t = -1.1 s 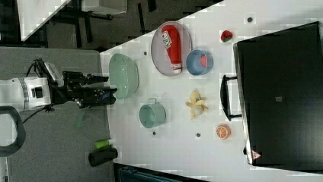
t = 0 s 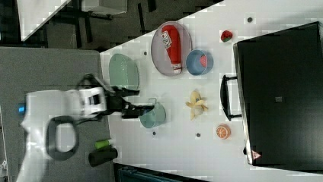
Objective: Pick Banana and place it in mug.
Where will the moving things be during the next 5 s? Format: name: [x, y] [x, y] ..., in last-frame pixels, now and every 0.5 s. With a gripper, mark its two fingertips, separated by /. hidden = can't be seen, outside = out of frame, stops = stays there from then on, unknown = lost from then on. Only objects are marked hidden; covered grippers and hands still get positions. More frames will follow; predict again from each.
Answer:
peeled toy banana: [196, 105] [196, 105] [197, 107] [195, 107] [177, 100] [159, 93] [128, 93] [111, 101] [119, 113] [129, 115] [140, 114]
black two-finger gripper: [154, 107]/[139, 93] [185, 106]/[170, 100] [199, 110]/[185, 105] [210, 113]/[195, 108] [189, 106]/[176, 103] [169, 98]/[156, 97] [137, 99]/[125, 99] [120, 107]/[109, 106] [127, 119]/[117, 117] [134, 122]/[124, 117] [139, 119]/[128, 113]

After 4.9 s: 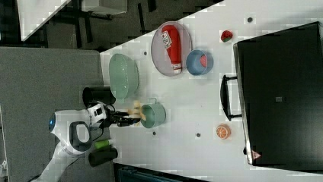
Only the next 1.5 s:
peeled toy banana: [137, 113] [150, 118] stops
black two-finger gripper: [140, 120]/[129, 114] [134, 117]/[122, 109] [110, 116]/[97, 99] [97, 115]/[83, 94]

